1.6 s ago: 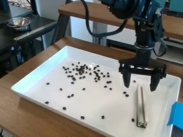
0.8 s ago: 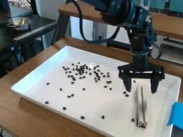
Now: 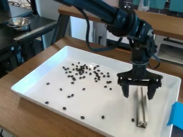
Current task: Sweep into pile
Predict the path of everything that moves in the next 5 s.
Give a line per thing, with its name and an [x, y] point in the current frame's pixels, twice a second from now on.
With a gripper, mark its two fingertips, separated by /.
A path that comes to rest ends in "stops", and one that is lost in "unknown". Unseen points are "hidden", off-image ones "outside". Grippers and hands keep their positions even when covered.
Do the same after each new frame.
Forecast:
silver aluminum bar: [142, 106] [136, 104] [130, 103] [102, 94] [75, 87] [53, 82] [54, 79] [90, 76] [123, 75] [137, 88] [129, 89]
black beans: [86, 78] [86, 78] [86, 78] [83, 77] [80, 76] [72, 77] [67, 77] stops
black robot gripper: [127, 98]/[150, 100] [127, 97]/[143, 99] [127, 97]/[137, 98] [100, 88]/[109, 90] [73, 80]/[82, 82] [52, 75]/[60, 77] [53, 71]/[62, 73] [89, 68]/[98, 69] [120, 69]/[130, 71] [133, 83]/[143, 85] [126, 84]/[136, 86]

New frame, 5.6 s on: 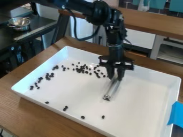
silver aluminum bar: [113, 85] [95, 78] [76, 72] [71, 69] [75, 68] [104, 81] [116, 98] [116, 106] [103, 106] [89, 102] [72, 93]
black beans: [67, 78] [65, 77] [60, 75] [55, 74] [53, 74] stops
black robot gripper: [111, 79]/[120, 81] [93, 72]/[102, 74] [74, 65]/[82, 66] [69, 62]/[77, 63] [73, 61]/[82, 62] [101, 75]/[111, 75] [112, 92]/[123, 92] [113, 100]/[124, 101] [101, 99]/[111, 101] [87, 94]/[97, 96] [71, 85]/[80, 87]

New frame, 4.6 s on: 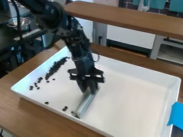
silver aluminum bar: [86, 101] [68, 91] [49, 83] [37, 83] [55, 87] [68, 98] [61, 94] [55, 89] [39, 83] [42, 77] [55, 85]
black beans: [53, 73] [52, 73] [51, 73] [49, 74] stops
black robot gripper: [84, 92]/[93, 94] [68, 84]/[76, 86] [49, 76]/[57, 79] [36, 76]/[45, 79] [54, 80]/[63, 82] [67, 91]/[76, 93] [60, 86]/[69, 88] [54, 81]/[62, 83] [37, 75]/[46, 78] [41, 71]/[50, 72] [54, 79]/[63, 80]

